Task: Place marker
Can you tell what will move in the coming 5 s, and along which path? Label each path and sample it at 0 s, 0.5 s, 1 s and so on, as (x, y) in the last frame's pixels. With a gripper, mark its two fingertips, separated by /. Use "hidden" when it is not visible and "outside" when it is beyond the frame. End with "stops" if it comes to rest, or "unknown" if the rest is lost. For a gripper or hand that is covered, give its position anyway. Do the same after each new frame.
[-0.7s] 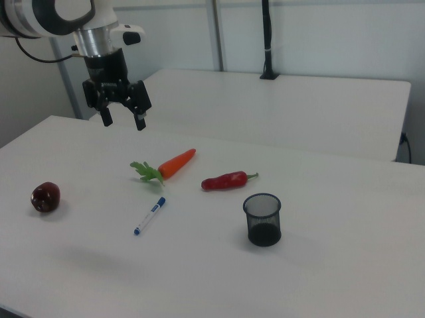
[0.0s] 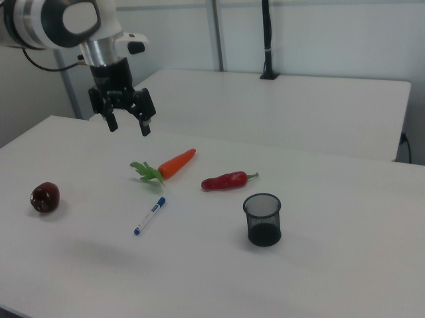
blue and white marker: (150, 216) (150, 216) (150, 216) (150, 216) (150, 216) (147, 215) (140, 191) (134, 163) (198, 158) (244, 163) (270, 181)
black robot gripper: (114, 131)/(146, 135) (122, 156)/(152, 161) (131, 181)/(159, 188) (140, 196)/(160, 201) (150, 207)/(161, 211) (151, 207)/(158, 210) (146, 183)/(152, 186) (142, 156)/(148, 158) (206, 148)/(211, 151) (252, 152)/(256, 155) (277, 169)/(281, 172)

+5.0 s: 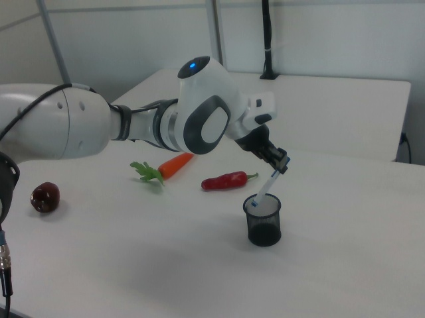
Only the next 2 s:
blue and white marker: (272, 182) (270, 192) (268, 203) (266, 213) (266, 213)
black robot gripper: (279, 170)/(283, 173) (265, 162)/(276, 168) (250, 155)/(270, 163) (228, 147)/(254, 156) (161, 132)/(189, 138)

